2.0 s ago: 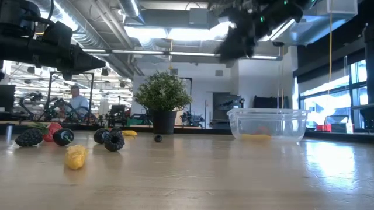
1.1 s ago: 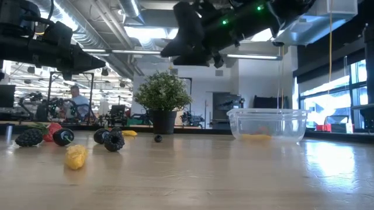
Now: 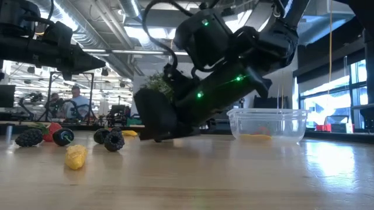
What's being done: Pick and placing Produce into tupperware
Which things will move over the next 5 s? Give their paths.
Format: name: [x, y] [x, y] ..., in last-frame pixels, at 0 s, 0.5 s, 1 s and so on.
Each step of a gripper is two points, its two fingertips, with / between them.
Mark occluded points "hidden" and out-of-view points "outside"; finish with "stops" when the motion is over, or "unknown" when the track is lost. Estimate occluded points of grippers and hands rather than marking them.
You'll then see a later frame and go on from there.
small dark blueberry: [158, 138] hidden hidden hidden hidden [265, 85] [266, 94] hidden hidden hidden hidden
robot's right gripper: [139, 138]/[157, 138] [145, 144]/[161, 144] [152, 145]/[159, 145] [152, 141]/[156, 141] [183, 59]/[186, 60] [252, 77]/[255, 78] [262, 104]/[265, 104] [257, 107]/[263, 107] [237, 101]/[244, 104] [188, 55]/[194, 69] [176, 23]/[180, 36]

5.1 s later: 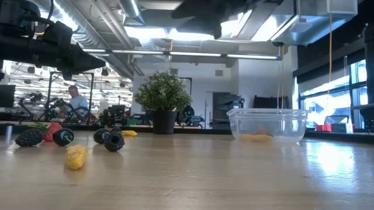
blackberry: [113, 141] [113, 141] [113, 141] [113, 141] [113, 141] [113, 141] hidden hidden hidden hidden [235, 83]
robot's right gripper: [171, 16]/[176, 30] [143, 33]/[146, 39] [114, 97]/[116, 100] [113, 138]/[116, 135] [110, 134]/[114, 131] [103, 128]/[108, 125] [100, 151]/[107, 146] [100, 157]/[107, 151] [102, 157]/[106, 154] [152, 101]/[155, 102] [231, 85]/[233, 86]

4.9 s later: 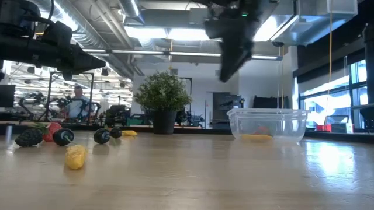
blackberry: [226, 75] [254, 111] [257, 129] [256, 131] stops
yellow baby corn: [76, 157] [76, 157] [76, 157] [76, 157] [76, 157] [76, 157] [76, 157] [77, 157] [83, 156] [94, 153] [107, 131]
robot's right gripper: [220, 81]/[222, 83] [247, 121]/[251, 121] [248, 125]/[254, 126] [232, 113]/[243, 117] [189, 16]/[195, 35] [122, 27]/[149, 55] [53, 93]/[111, 112] [60, 137]/[122, 145] [59, 162]/[122, 163] [95, 170]/[125, 168] [97, 156]/[99, 156]

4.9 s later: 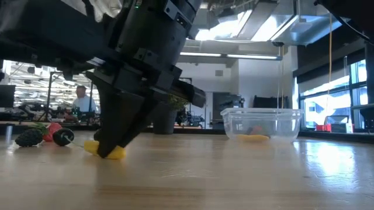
yellow baby corn: [105, 150] [118, 58] [209, 20] [245, 34] [253, 93] [251, 113] [246, 133] [245, 136] stops
robot's right gripper: [107, 164]/[110, 164] [119, 59]/[120, 60] [210, 18]/[210, 18] [249, 36]/[249, 36] [254, 95]/[254, 95] [254, 109]/[255, 109] [244, 103]/[250, 107] [199, 42]/[203, 55] [136, 72]/[150, 80] [90, 102]/[108, 104] [80, 137]/[100, 134]

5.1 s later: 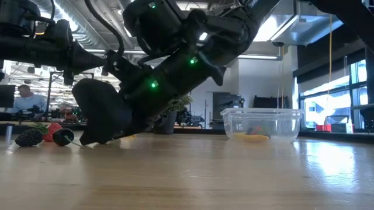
dark cherry with green stem: [102, 136] [102, 136] [103, 135] [147, 70] [208, 46] [238, 83] [250, 126] [241, 133] stops
robot's left gripper: [105, 63]/[105, 63] [105, 63]/[105, 63] [105, 63]/[105, 63] [105, 58]/[105, 58] [105, 54]/[105, 54] [106, 55]/[106, 55] [106, 55]/[106, 55] [106, 44]/[104, 36] [106, 43]/[103, 31] [110, 57]/[107, 48] [114, 87]/[112, 82]
robot's right gripper: [82, 141]/[102, 139] [85, 143]/[105, 141] [93, 144]/[102, 143] [130, 60]/[136, 64] [207, 40]/[210, 44] [238, 95]/[241, 97] [245, 117]/[249, 118] [227, 97]/[231, 100] [208, 31]/[211, 38] [240, 20]/[240, 31] [256, 28]/[256, 39]

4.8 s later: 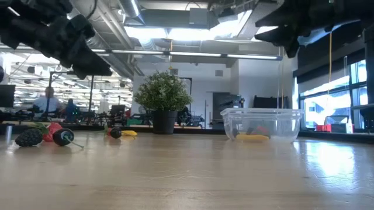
round dark berry: [116, 132] [116, 132] [116, 132] [116, 132] [116, 132] [116, 132] [116, 132] [116, 132] [116, 132] [161, 114] [206, 96]
robot's left gripper: [112, 75]/[110, 69] [115, 103]/[114, 101] [114, 124]/[113, 124] [119, 123]/[118, 122] [119, 123]/[119, 122] [119, 123]/[119, 122] [117, 129]/[117, 129] [118, 136]/[118, 137] [119, 136]/[119, 136] [147, 112]/[148, 111] [211, 64]/[213, 63]
robot's right gripper: [255, 25]/[254, 36] [256, 27]/[256, 39] [256, 28]/[256, 39] [256, 28]/[256, 40] [257, 30]/[256, 41] [257, 31]/[256, 42] [258, 36]/[258, 47] stops

